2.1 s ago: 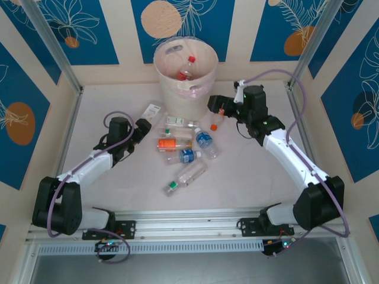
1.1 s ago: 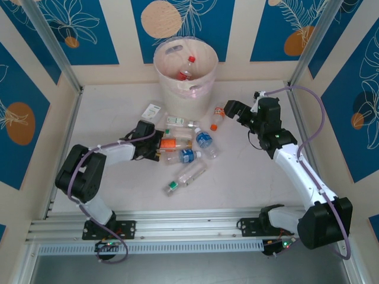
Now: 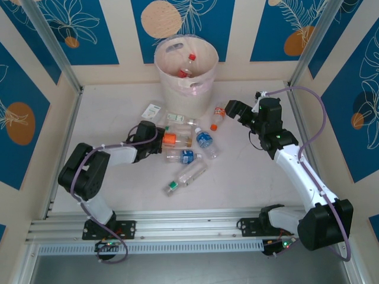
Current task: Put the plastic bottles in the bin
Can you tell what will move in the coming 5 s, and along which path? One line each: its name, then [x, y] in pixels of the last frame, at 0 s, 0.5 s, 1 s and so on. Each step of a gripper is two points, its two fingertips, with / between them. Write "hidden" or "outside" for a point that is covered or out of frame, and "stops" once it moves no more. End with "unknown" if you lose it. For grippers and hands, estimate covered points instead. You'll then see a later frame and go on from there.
wide bottle with orange label and brown cap: [174, 140] [174, 130] [174, 119] [175, 105] [176, 75] [180, 69] [184, 74] [185, 76] stops
robot's left gripper: [162, 141]/[164, 131] [158, 128]/[160, 118] [160, 126]/[164, 117] [159, 91]/[165, 86] [156, 51]/[166, 48] [159, 59]/[171, 52] [157, 66]/[176, 58] [154, 75]/[173, 69] [150, 97]/[168, 92] [142, 115]/[158, 109] [136, 114]/[152, 107]
robot's right gripper: [233, 103]/[249, 113] [234, 106]/[251, 116] [242, 116]/[261, 124] [244, 114]/[262, 123] [246, 113]/[265, 122] [247, 114]/[265, 123] [245, 115]/[263, 124] [237, 117]/[255, 127] [226, 117]/[243, 127] [217, 109]/[233, 118] [216, 111]/[230, 118]

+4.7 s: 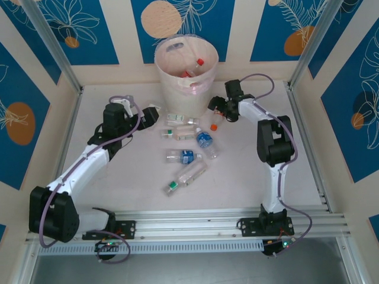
small bottle with orange cap: [219, 115] [219, 115] [223, 115] [229, 108] [216, 74] [199, 51] [187, 54] [182, 70] stops
robot's left gripper: [138, 115]/[155, 109] [136, 114]/[152, 108] [135, 116]/[151, 109] [137, 117]/[152, 110] [142, 118]/[156, 111] [147, 113]/[161, 108] [147, 113]/[161, 109] [146, 115]/[161, 111] [141, 121]/[156, 113] [155, 142]/[175, 143] [156, 149]/[175, 141]
robot's right gripper: [214, 107]/[229, 115] [218, 113]/[230, 118] [222, 115]/[229, 118] [229, 102]/[237, 105] [214, 73]/[221, 75] [192, 38]/[199, 40] [182, 42]/[198, 36] [183, 40]/[201, 33] [193, 53]/[213, 49] [215, 87]/[236, 89] [232, 99]/[252, 106]

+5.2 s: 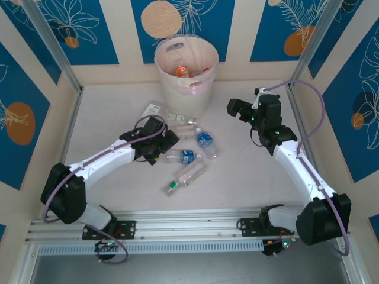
blue-label water bottle: [183, 157] [183, 157] [185, 155] [176, 141] [165, 123] [153, 105] [157, 87] [166, 70] [174, 53] [181, 57] [183, 66]
robot's left gripper: [159, 154]/[175, 140] [169, 163]/[176, 143] [175, 160]/[179, 146] [174, 151]/[177, 139] [153, 131]/[158, 121] [136, 106]/[146, 99] [132, 66]/[144, 60] [147, 46]/[159, 41] [157, 41]/[169, 36] [167, 45]/[177, 39] [172, 45]/[186, 34]
robot's right gripper: [235, 101]/[255, 108] [240, 107]/[259, 113] [240, 107]/[259, 113] [240, 108]/[259, 114] [240, 108]/[259, 115] [237, 109]/[255, 116] [238, 105]/[254, 114] [239, 102]/[254, 112] [239, 102]/[254, 113] [239, 104]/[254, 114] [237, 101]/[253, 111]

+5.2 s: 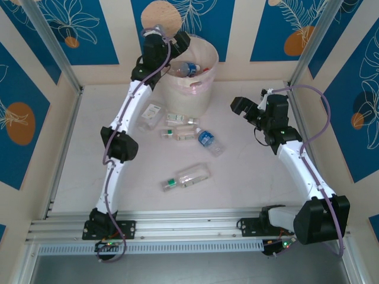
blue-label water bottle: [184, 69] [182, 69] [180, 70] [179, 70] [179, 70] stops
blue-label water bottle: [210, 142] [210, 142] [210, 142] [211, 141] [212, 140] [221, 125] [232, 107] [225, 73] [207, 46] [198, 52] [189, 68]
robot's left gripper: [171, 45]/[185, 33] [172, 48]/[186, 37] [177, 58]/[192, 49] [172, 67]/[188, 58] [169, 67]/[185, 60] [163, 72]/[179, 65] [141, 91]/[160, 86] [134, 113]/[153, 106] [149, 115]/[168, 123] [155, 118]/[171, 131] [160, 118]/[173, 134]
robot's right gripper: [237, 100]/[253, 111] [235, 104]/[252, 113] [211, 129]/[229, 128] [204, 145]/[220, 139] [210, 144]/[222, 137] [224, 135]/[235, 131] [233, 110]/[244, 112] [224, 70]/[234, 73] [195, 44]/[205, 47] [199, 49]/[217, 51] [202, 46]/[226, 48]

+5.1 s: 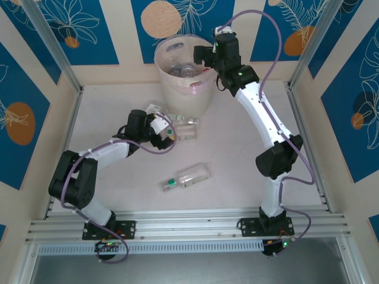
clear bottle with cream label and green neck: [179, 134] [179, 134] [180, 133] [180, 135] [180, 137] [181, 137] [182, 141] [184, 135] [191, 116] [188, 92] [181, 67]
robot's left gripper: [162, 119]/[174, 135] [170, 118]/[179, 136] [178, 118]/[186, 135] [183, 127]/[190, 143] [183, 129]/[188, 146] [185, 126]/[187, 142] [190, 133]/[190, 145] [190, 132]/[191, 142] [196, 109]/[200, 121] [196, 71]/[204, 82] [182, 29]/[195, 34]
robot's right gripper: [203, 47]/[227, 49] [212, 65]/[235, 69] [230, 81]/[250, 89] [241, 101]/[261, 111] [243, 101]/[262, 111] [243, 102]/[261, 112] [244, 103]/[262, 114] [244, 104]/[263, 115] [245, 105]/[263, 116] [241, 104]/[259, 114] [235, 102]/[253, 109]

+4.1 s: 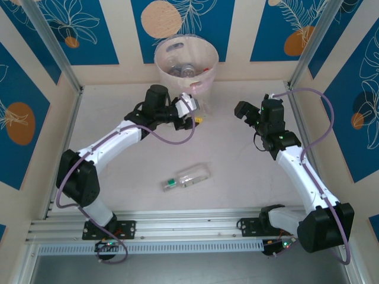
clear bottle with cream label and green neck: [192, 111] [186, 87] [180, 62] [176, 47] [177, 67] [176, 70] [175, 72] hidden hidden hidden hidden
robot's left gripper: [198, 105]/[202, 117] [191, 60]/[201, 69] [180, 26]/[193, 31] [165, 31]/[181, 39] [170, 35]/[190, 46] [170, 41]/[191, 48] [160, 72]/[180, 75] [139, 99]/[158, 94] [130, 109]/[147, 100] [126, 111]/[143, 101] [124, 114]/[140, 103]
robot's right gripper: [244, 105]/[263, 116] [238, 103]/[256, 112] [235, 102]/[253, 109] [232, 103]/[250, 110] [231, 102]/[249, 109] [231, 103]/[249, 110] [214, 118]/[231, 114] [196, 130]/[204, 115] [192, 128]/[195, 113] [192, 127]/[193, 121] [194, 126]/[196, 120]

